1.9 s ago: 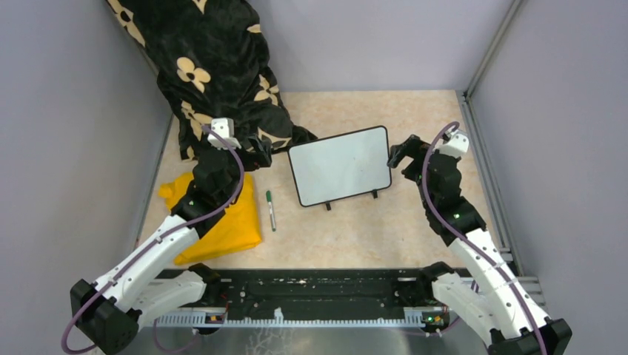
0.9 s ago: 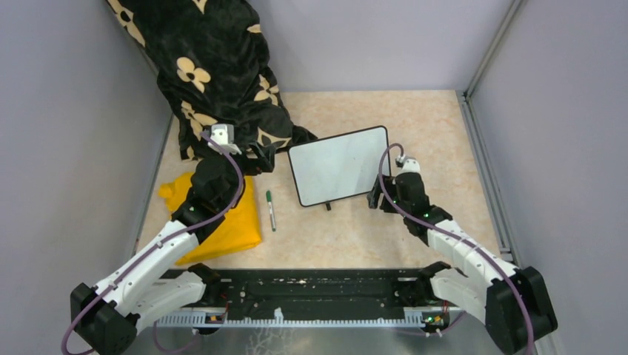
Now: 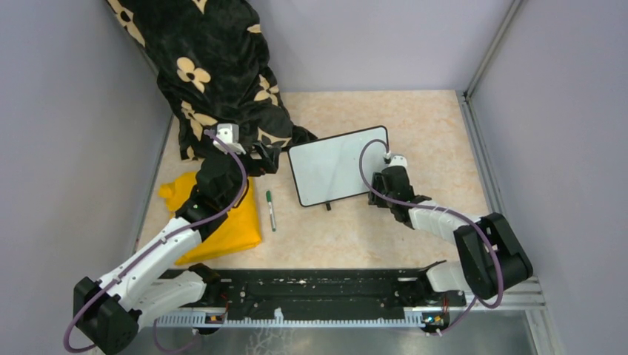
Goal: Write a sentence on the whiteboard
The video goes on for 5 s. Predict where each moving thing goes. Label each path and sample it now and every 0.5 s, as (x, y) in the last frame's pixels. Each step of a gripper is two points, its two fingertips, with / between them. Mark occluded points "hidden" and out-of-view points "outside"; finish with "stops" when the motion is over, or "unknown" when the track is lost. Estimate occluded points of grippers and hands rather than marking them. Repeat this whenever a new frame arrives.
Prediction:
robot's left gripper: (252, 147)/(278, 146) (252, 147)/(279, 146) (254, 148)/(280, 147) (256, 149)/(282, 149) (257, 150)/(283, 150) (258, 152)/(284, 151) (256, 158)/(281, 154) (258, 182)/(283, 176) (261, 195)/(279, 191) (263, 200)/(276, 197) (264, 200)/(273, 197)
robot's right gripper: (370, 195)/(381, 196) (372, 195)/(376, 195) (374, 205)/(378, 205) (371, 207)/(375, 207) (367, 209)/(371, 209) (361, 212)/(373, 212) (362, 199)/(379, 200) (366, 195)/(386, 195) (371, 192)/(389, 190) stops

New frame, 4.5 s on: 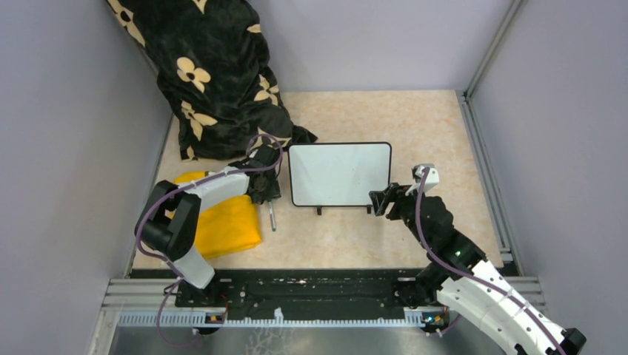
white marker pen: (272, 213) (272, 213) (272, 213) (269, 210) (268, 202) (275, 190) (285, 189) (286, 191) (287, 194) (289, 198) (291, 202)
green marker cap: (269, 196) (269, 196) (269, 196) (266, 194) (264, 183) (272, 168) (281, 167) (283, 168) (283, 170) (284, 175) (286, 179)
robot's left gripper: (263, 200)/(276, 197) (264, 200)/(273, 197) (265, 200)/(271, 198) (266, 199)/(268, 199) (260, 182)/(262, 181) (274, 171)/(275, 171) (284, 170)/(284, 170) (284, 170)/(284, 170) (283, 172)/(284, 173) (287, 175)/(289, 178) (290, 179)/(290, 179)
robot's right gripper: (371, 192)/(389, 191) (372, 192)/(390, 191) (373, 192)/(392, 191) (374, 192)/(392, 192) (372, 191)/(390, 190) (339, 189)/(353, 184) (301, 196)/(312, 186) (284, 189)/(291, 181) (278, 191)/(279, 190) (282, 198)/(282, 197) (283, 201)/(285, 196)

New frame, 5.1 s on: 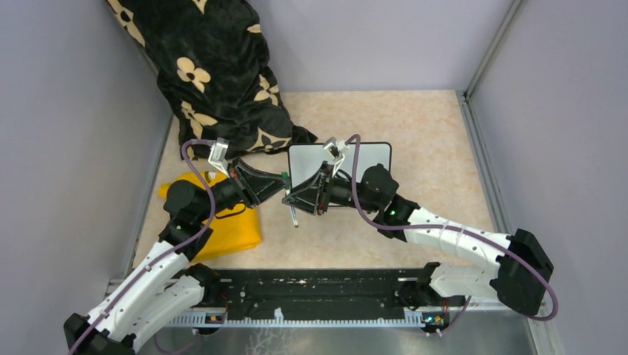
white marker pen: (290, 201) (297, 204) (321, 214) (354, 205) (363, 209) (363, 208) (361, 208) (350, 207) (336, 206) (325, 209) (318, 211)
green marker cap: (286, 178) (286, 175) (285, 163) (267, 182) (270, 210) (274, 212) stops
robot's left gripper: (289, 179)/(289, 179) (291, 177)/(291, 177) (289, 155)/(289, 155) (267, 175)/(267, 175) (271, 212)/(271, 212) (274, 212)/(275, 212) (272, 211)/(278, 210) (261, 201)/(281, 196) (287, 168)/(299, 181) (305, 180)/(303, 197) (311, 189)/(308, 200)
robot's right gripper: (282, 199)/(285, 194) (290, 198)/(290, 197) (310, 210)/(311, 209) (349, 198)/(350, 197) (359, 200)/(360, 200) (359, 200)/(360, 200) (357, 200)/(358, 200) (356, 198)/(358, 197) (334, 198)/(335, 197) (315, 203)/(316, 202) (310, 206)/(310, 206)

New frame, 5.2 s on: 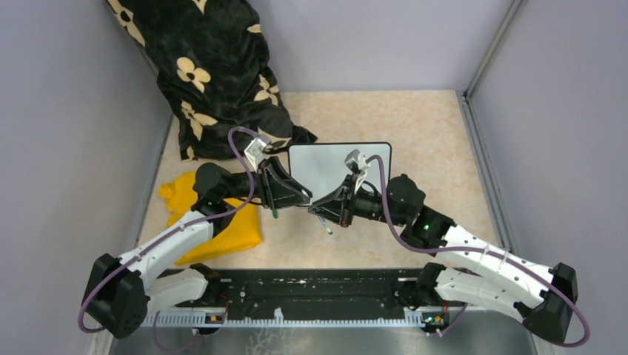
white marker pen: (317, 212) (313, 198) (310, 184) (302, 165) (298, 160) (298, 159) (298, 157) (309, 161) (333, 168) (355, 174) (369, 179)
robot's left gripper: (312, 194)/(310, 199) (310, 197)/(310, 197) (293, 173)/(293, 173) (279, 152)/(279, 152) (274, 148)/(274, 148) (275, 148)/(275, 148) (273, 148)/(273, 148) (272, 148)/(272, 148) (270, 155)/(269, 153) (258, 169)/(277, 173) (266, 178)/(287, 179)
robot's right gripper: (309, 207)/(310, 206) (308, 207)/(309, 206) (310, 198)/(317, 185) (299, 175)/(306, 166) (293, 163)/(297, 159) (291, 159)/(294, 156) (286, 154)/(289, 152) (288, 152)/(289, 152) (300, 154)/(301, 153) (357, 173)/(359, 172) (369, 177)/(372, 176)

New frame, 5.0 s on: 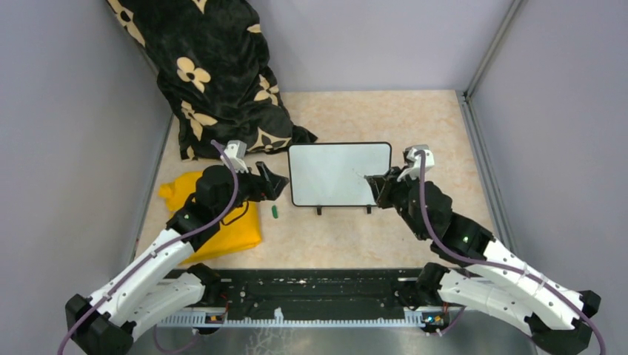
white marker pen: (369, 179) (361, 178) (354, 170) (347, 165) (345, 168) (341, 173) (336, 173) (327, 171) (321, 168) stops
robot's left gripper: (265, 178)/(287, 179) (271, 169)/(293, 175) (265, 145)/(284, 147) (268, 144)/(282, 142) (280, 157)/(292, 160) (289, 167)/(295, 173) (291, 169)/(294, 175) (292, 170)/(294, 175) (294, 174)/(295, 176) stops
robot's right gripper: (370, 177)/(372, 176) (359, 175)/(361, 175) (352, 167)/(355, 166) (345, 162)/(347, 162) (340, 165)/(343, 164) (337, 170)/(339, 168) (330, 171)/(333, 170) (320, 169)/(323, 168) (314, 164)/(316, 163) (312, 164)/(314, 163) (311, 158)/(314, 158)

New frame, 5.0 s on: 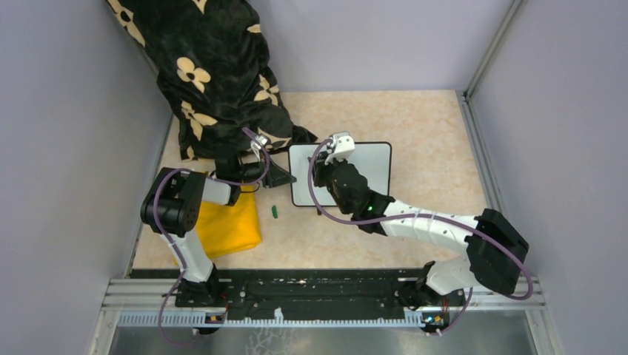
white marker pen: (321, 165) (319, 165) (320, 166) (321, 167) (324, 170) (329, 169) (330, 166) (329, 167) (329, 169) (329, 171) (336, 172)
robot's right gripper: (311, 158)/(314, 158) (311, 159)/(313, 158) (312, 159)/(315, 159) (315, 162)/(317, 161) (319, 167)/(321, 167) (322, 161)/(325, 161) (323, 162)/(326, 161) (321, 166)/(324, 165) (312, 177)/(315, 177) (322, 168)/(325, 168) (334, 167)/(336, 167)

